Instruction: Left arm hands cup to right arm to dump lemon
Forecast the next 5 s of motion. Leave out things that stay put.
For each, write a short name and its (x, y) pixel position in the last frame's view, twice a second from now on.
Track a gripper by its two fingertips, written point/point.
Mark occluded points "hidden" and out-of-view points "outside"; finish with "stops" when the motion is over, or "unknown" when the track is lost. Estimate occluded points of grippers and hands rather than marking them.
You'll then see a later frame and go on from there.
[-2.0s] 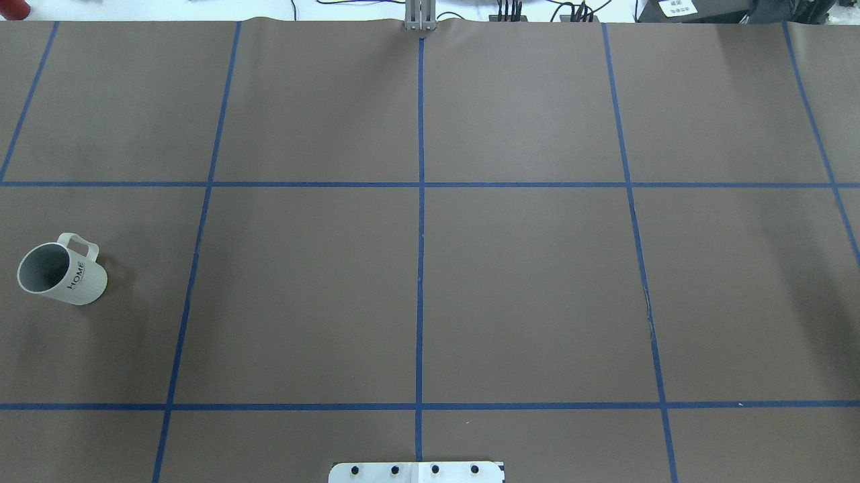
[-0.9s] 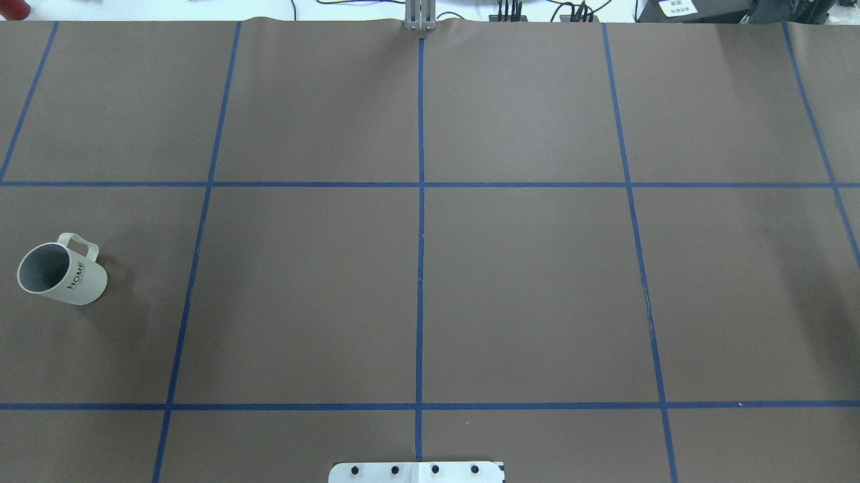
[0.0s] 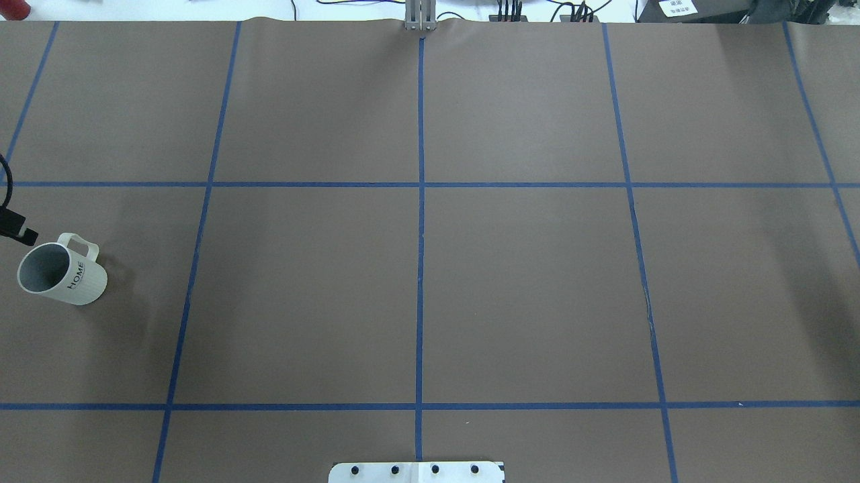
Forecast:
white mug: (63, 272) (63, 272) (63, 272) (102, 249) (189, 191) (318, 174) (399, 161) (449, 148) (442, 122) stops
yellow-green lemon: hidden hidden hidden hidden hidden (322, 179) (400, 164) (449, 151) (442, 123) (441, 114) (444, 120)
robot's left gripper: outside/(33, 239) (0, 263)/(44, 271) (18, 272)/(45, 277) (61, 251)/(63, 251) (151, 191)/(153, 190) (287, 186)/(289, 184) (402, 174)/(404, 173) (433, 160)/(435, 159) (419, 131)/(421, 130) (421, 124)/(422, 123) (422, 132)/(424, 130)
robot's right gripper: outside outside outside outside outside (783, 178)/(816, 157) (637, 176)/(670, 157) (526, 182)/(562, 163) (467, 212)/(512, 191) (443, 221)/(491, 200) (437, 200)/(488, 182)

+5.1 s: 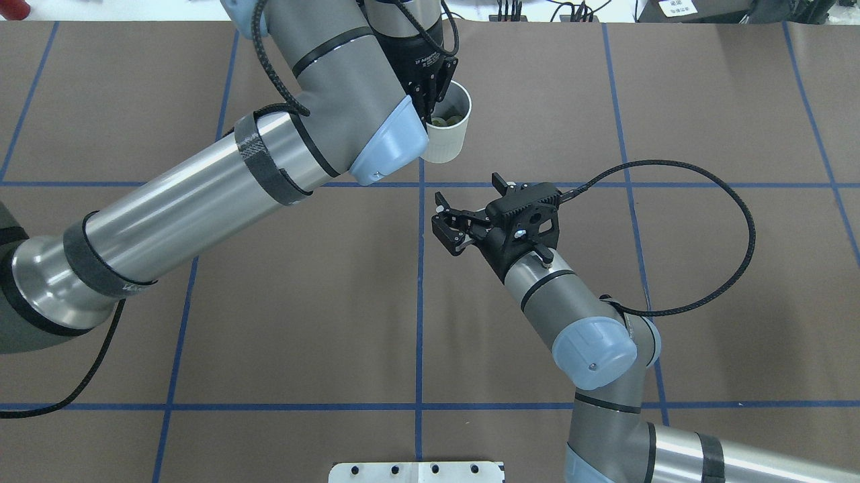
white mug: (445, 122) (454, 138) (462, 154) (466, 159) (470, 165) (472, 168) (473, 169) (472, 168) (479, 165) (518, 153) (647, 131)
yellow-green lemon: (445, 123) (455, 138) (462, 156) (466, 161) (470, 167) (472, 171) (474, 173) (472, 173) (480, 171) (503, 165) hidden
robot's left gripper: (423, 134)/(425, 133) (434, 150)/(436, 149) (441, 166)/(443, 164) (441, 171)/(443, 169) (449, 181)/(451, 179) (450, 182)/(451, 181) (451, 184)/(453, 182) (438, 184)/(478, 151) (432, 176)/(481, 135) (387, 138)/(440, 93) (353, 132)/(407, 89)
robot's right gripper: (436, 196)/(488, 179) (433, 193)/(485, 176) (432, 193)/(484, 176) (435, 191)/(487, 175) (435, 191)/(487, 174) (436, 189)/(488, 173) (438, 188)/(486, 173) (439, 188)/(486, 174) (441, 187)/(488, 173) (485, 176)/(531, 163) (632, 151)/(675, 140)

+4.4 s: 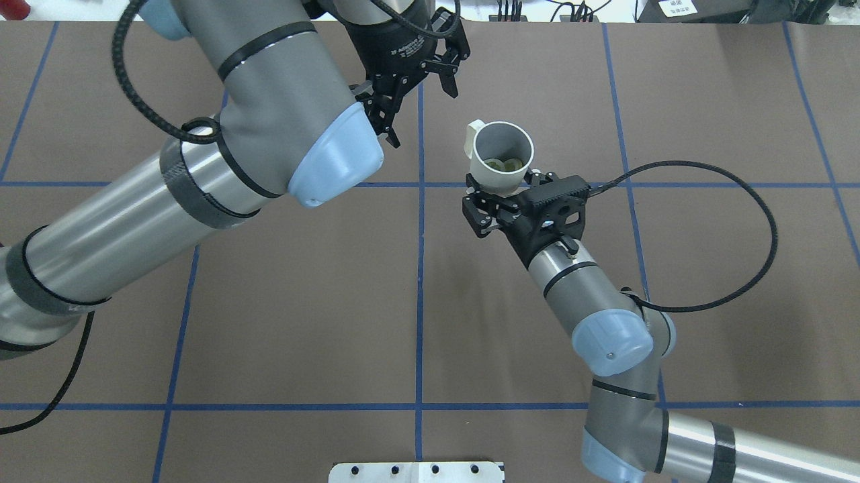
white mug: (500, 156) (629, 134) (758, 113) hidden hidden hidden hidden hidden hidden hidden (786, 50)
robot's left gripper: (397, 142)/(449, 97) (355, 131)/(409, 89) (350, 135)/(404, 93) (349, 135)/(403, 94) (348, 133)/(402, 91) (343, 124)/(396, 82) (332, 97)/(386, 52) (332, 91)/(386, 46) (330, 90)/(386, 47) (334, 93)/(392, 53) (340, 95)/(401, 60)
robot's right gripper: (471, 178)/(517, 165) (606, 157)/(649, 146) (790, 139)/(833, 130) outside outside outside outside outside outside outside (755, 43)/(766, 71)

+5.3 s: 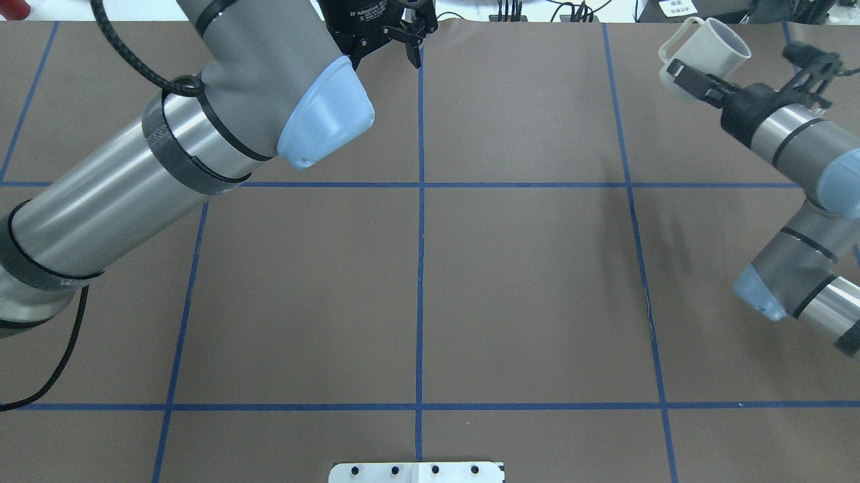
white mug: (704, 56) (591, 77) (504, 118) (490, 125) (477, 131) (475, 129) (478, 123) (481, 120) (480, 118) (474, 102) (387, 106)
robot's left gripper: (352, 100)/(412, 66) (375, 107)/(434, 76) (400, 97)/(457, 68) (419, 118)/(471, 92) (432, 133)/(480, 109) (437, 138)/(476, 119) (439, 138)/(472, 122) (446, 136)/(463, 128) (452, 131)/(454, 130) (447, 111)/(449, 110) (360, 109)/(363, 108)
robot's right gripper: (664, 68)/(695, 79) (552, 100)/(598, 95) (476, 145)/(525, 135) (442, 158)/(494, 149) (440, 151)/(492, 145) (439, 145)/(492, 140) (443, 136)/(496, 131) (444, 135)/(497, 130) (444, 143)/(503, 137) (451, 176)/(507, 168) (471, 171)/(524, 162)

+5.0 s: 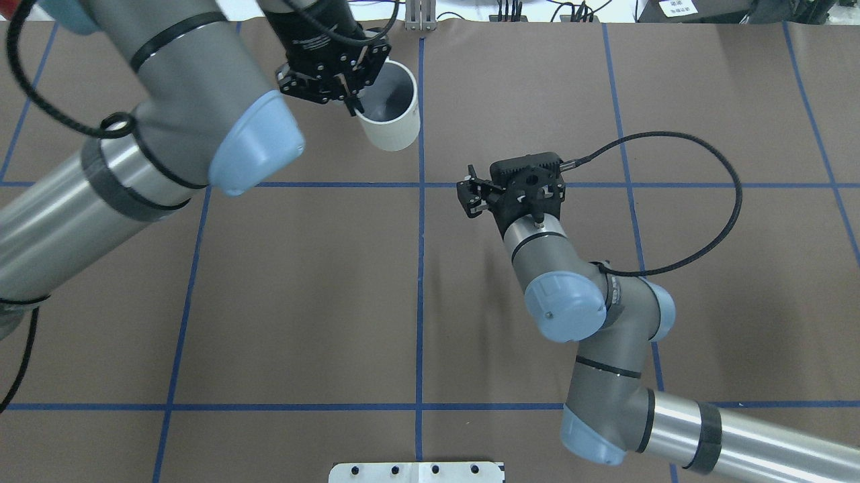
white mug: (387, 106) (235, 152) (103, 197) (91, 231) (90, 244) stops
robot's left gripper: (360, 109)/(363, 108) (206, 162)/(208, 162) (70, 189)/(72, 189) (58, 222)/(59, 222) (27, 218)/(48, 222) outside outside outside outside outside outside
robot's right gripper: (471, 171)/(524, 162) (544, 134)/(597, 123) (647, 109)/(699, 102) (777, 128)/(827, 118) (853, 152)/outside outside outside outside outside outside outside

